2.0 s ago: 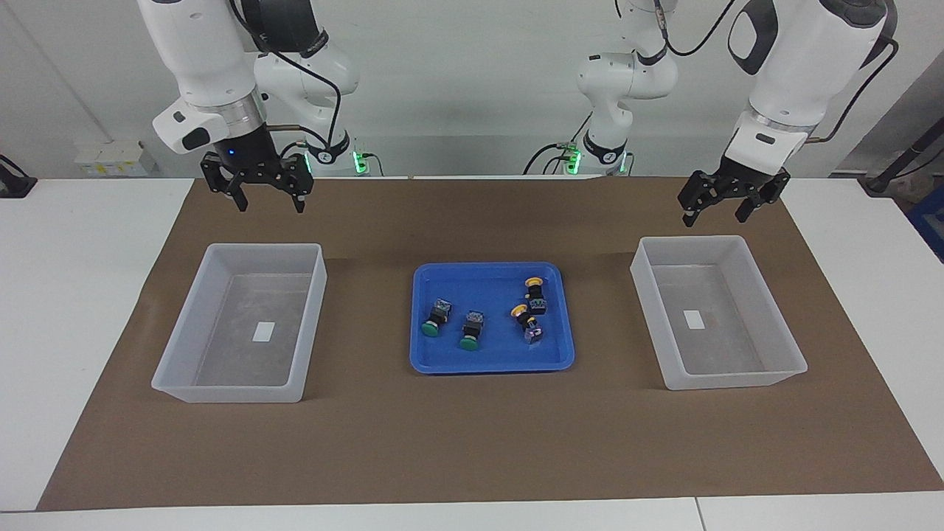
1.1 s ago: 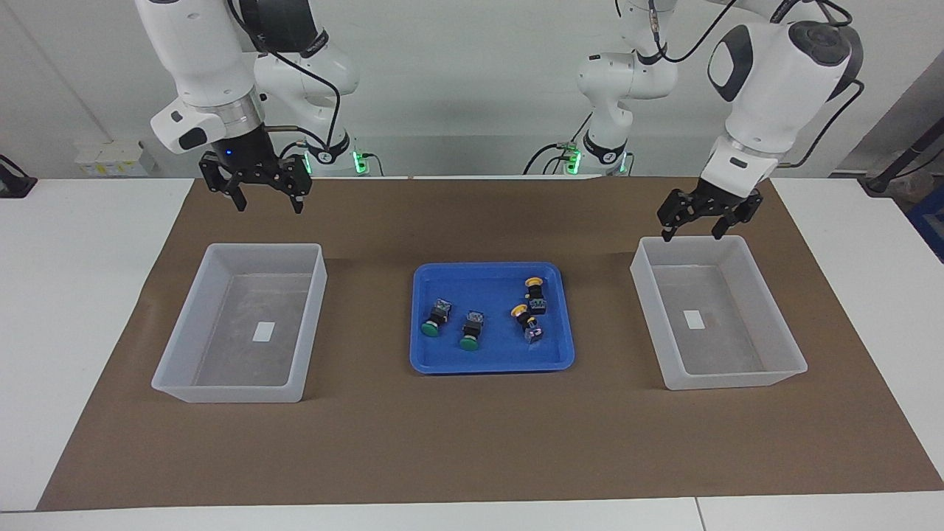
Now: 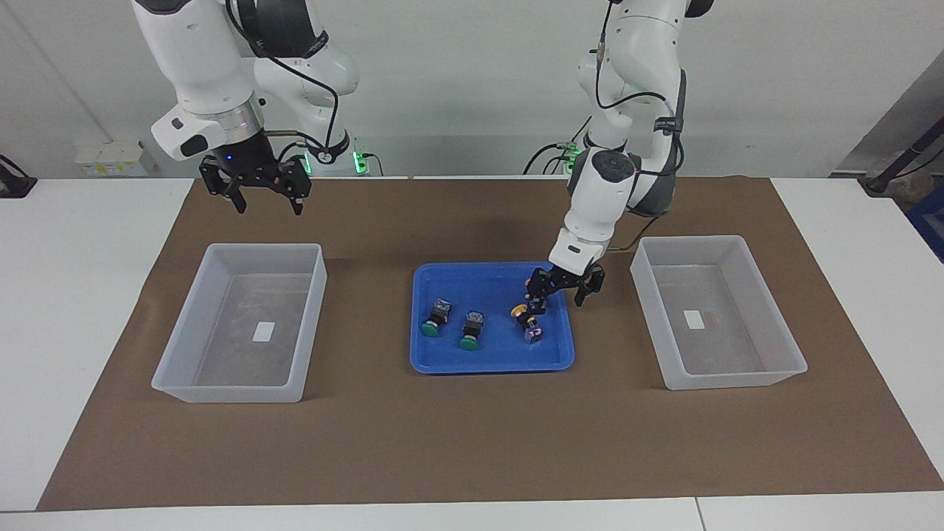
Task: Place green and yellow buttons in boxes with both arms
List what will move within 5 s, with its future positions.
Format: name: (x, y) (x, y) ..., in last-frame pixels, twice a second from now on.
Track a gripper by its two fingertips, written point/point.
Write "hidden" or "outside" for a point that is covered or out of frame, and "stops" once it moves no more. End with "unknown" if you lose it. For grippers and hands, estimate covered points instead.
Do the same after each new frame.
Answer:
green push button: (437, 317) (437, 317) (437, 317) (437, 317) (437, 317) (437, 317) (437, 317) (437, 317) (437, 317) (434, 319) (357, 299)
yellow push button: (535, 295) (535, 295) (535, 295) (534, 296) (537, 296) (564, 290) (636, 267) (716, 256) (703, 289) (691, 302) (686, 313)
robot's left gripper: (539, 309)/(576, 305) (521, 308)/(558, 305) (513, 302)/(549, 300) (521, 303)/(538, 302) (522, 303)/(539, 302) (549, 298)/(568, 296) (626, 267)/(646, 264) (703, 257)/(724, 256) (690, 293)/(709, 292) (677, 307)/(696, 306) (671, 326)/(690, 324)
robot's right gripper: (244, 209)/(296, 211) (244, 209)/(296, 211) (244, 209)/(296, 211) (244, 209)/(296, 211) (257, 224)/(308, 227) (339, 257)/(384, 263) (395, 287)/(436, 295) (417, 305)/(455, 315) (428, 311)/(455, 318) (429, 312)/(446, 316) (372, 287)/(391, 292)

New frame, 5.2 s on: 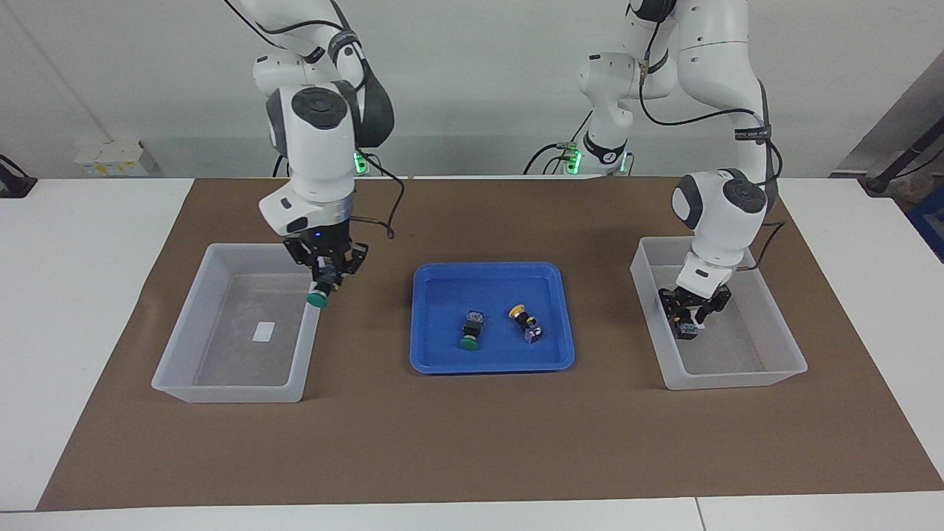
green push button: (320, 289) (263, 312) (250, 338) (243, 356) (240, 363) stops
yellow push button: (525, 323) (525, 323) (525, 323) (525, 323) (525, 323) (525, 323) (525, 324) (524, 324) (544, 319) (607, 310) (671, 303)
robot's left gripper: (666, 325)/(697, 322) (679, 312)/(718, 309) (649, 299)/(686, 291) (567, 312)/(597, 301) (526, 322)/(552, 313) (518, 338)/(542, 329) (515, 335)/(534, 328) (518, 334)/(530, 330) (527, 330)/(538, 325) (584, 311)/(597, 307) (666, 309)/(680, 306)
robot's right gripper: (320, 278)/(340, 282) (251, 299)/(272, 299) (250, 340)/(270, 340) (238, 349)/(257, 349) (230, 359)/(251, 357) (204, 352)/(253, 347) (251, 309)/(300, 310) (351, 308)/(395, 312) (402, 319)/(444, 322) (446, 321)/(486, 325) (462, 329)/(480, 331)

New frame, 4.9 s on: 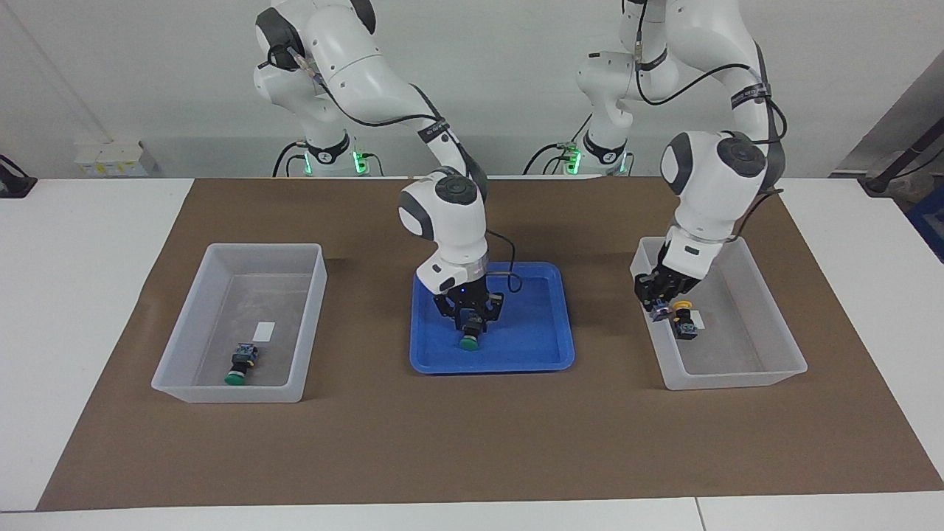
green push button: (472, 330) (438, 329) (347, 316) (273, 318) (254, 349) (261, 360) stops
yellow push button: (655, 302) (703, 304) (714, 308) (709, 311) stops
robot's left gripper: (647, 309)/(661, 306) (704, 307)/(719, 305) (711, 312)/(726, 312) (703, 316)/(721, 316) (719, 298)/(739, 298) (713, 256)/(730, 256) (679, 232)/(719, 232) (713, 219)/(760, 218) (747, 202)/(796, 203) stops
robot's right gripper: (458, 328)/(484, 330) (443, 330)/(461, 333) (337, 305)/(355, 310) (254, 302)/(273, 306) (248, 343)/(266, 346) (255, 355)/(273, 357) (246, 354)/(277, 358) (222, 332)/(266, 338) (219, 273)/(269, 278) (257, 244)/(308, 248) (251, 219)/(302, 223)

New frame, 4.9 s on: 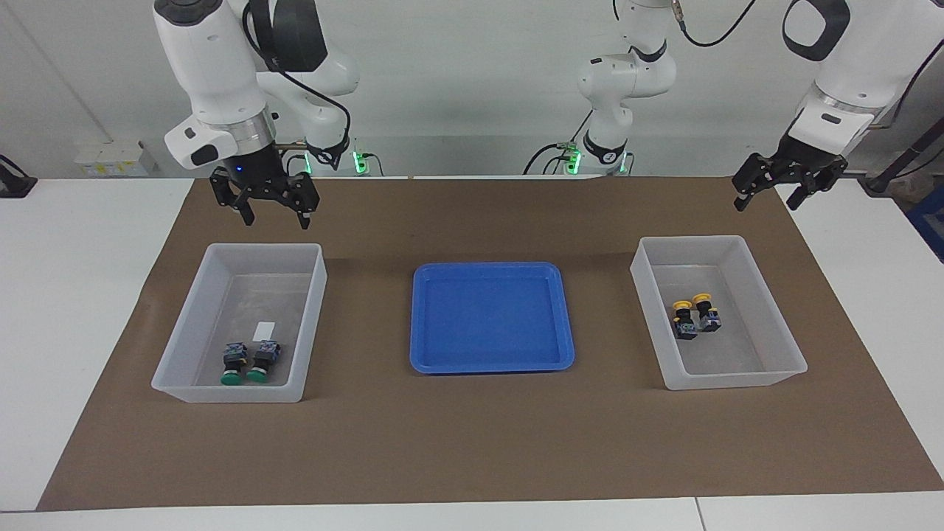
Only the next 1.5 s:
robot's right gripper: (252, 222)/(303, 226) (244, 204)/(297, 207) stops

